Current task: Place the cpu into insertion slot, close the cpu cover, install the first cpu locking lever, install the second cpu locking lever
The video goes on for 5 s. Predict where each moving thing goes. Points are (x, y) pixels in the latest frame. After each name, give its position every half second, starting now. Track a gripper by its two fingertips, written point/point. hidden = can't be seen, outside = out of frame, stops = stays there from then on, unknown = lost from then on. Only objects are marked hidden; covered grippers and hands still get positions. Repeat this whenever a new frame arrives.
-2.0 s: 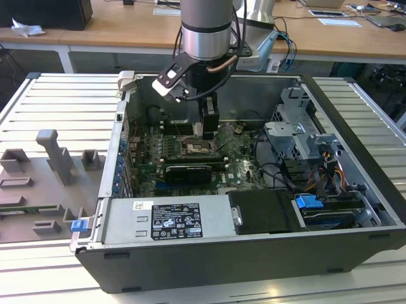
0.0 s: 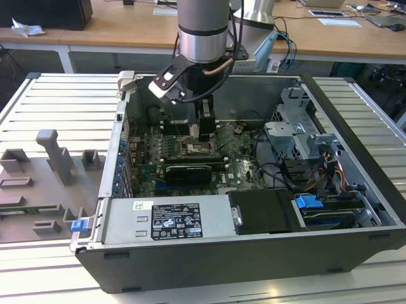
silver square CPU: (202, 132) (201, 134) (201, 136) (200, 138) (200, 140) (199, 142) (199, 143) stops
gripper: (205, 142)/(203, 127) (204, 145)/(202, 131) (204, 148)/(201, 133) (203, 152)/(200, 138) (202, 150)/(200, 137) (201, 150)/(199, 137) (201, 151)/(199, 138) stops

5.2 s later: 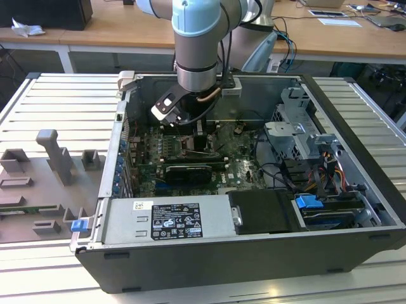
gripper: (200, 154)/(198, 141) (200, 154)/(198, 141) (200, 154)/(198, 141) (200, 155)/(198, 140) (200, 155)/(198, 140) (200, 153)/(198, 138) (200, 152)/(198, 137) (200, 150)/(198, 139) (199, 146)/(199, 142) stops

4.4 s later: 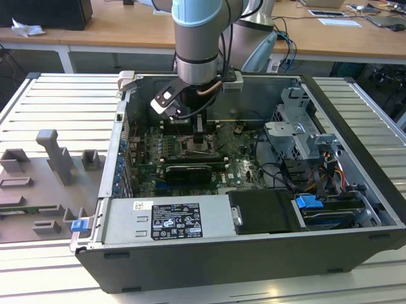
gripper: (199, 144)/(199, 143) (199, 143)/(199, 143) (199, 143)/(199, 143) (199, 142)/(199, 142) (199, 142)/(199, 141) (200, 141)/(200, 141) (202, 140)/(202, 139) (202, 134)/(202, 134) (204, 134)/(204, 134) stops

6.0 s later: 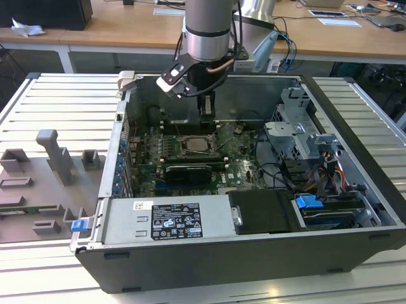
gripper: (205, 130)/(205, 130) (205, 127)/(205, 126) (207, 126)/(206, 126) (215, 126)/(215, 126) (223, 126)/(223, 126) (228, 126)/(228, 126) (231, 126)/(231, 126) (235, 127)/(235, 126) (239, 128)/(239, 127) (239, 130)/(239, 130) (236, 131)/(236, 131)

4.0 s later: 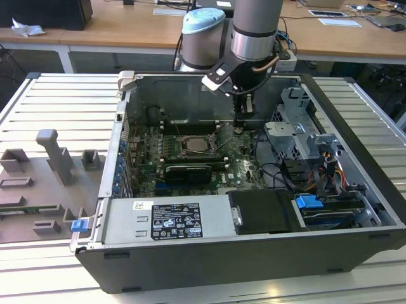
metal CPU socket cover: (215, 135) (215, 135) (215, 135) (215, 135) (215, 135) (214, 135) (213, 135) (211, 134) (198, 144) stops
gripper: (239, 128)/(239, 127) (239, 130)/(239, 130) (236, 131)/(236, 131) (233, 131)/(233, 131) (231, 131)/(231, 131) (229, 131)/(229, 131) (225, 131)/(225, 131) (223, 131)/(223, 131) (218, 131)/(218, 131) (215, 132)/(215, 131) (212, 132)/(212, 132)

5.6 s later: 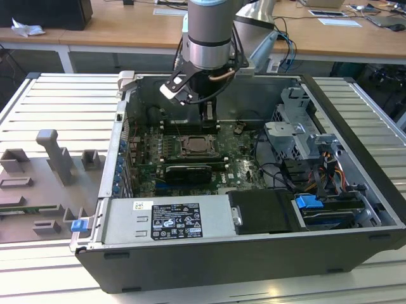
gripper: (207, 134)/(207, 134) (201, 137)/(201, 137) (196, 141)/(196, 141) (192, 144)/(192, 144) (191, 146)/(191, 146) (193, 141)/(193, 141) stops

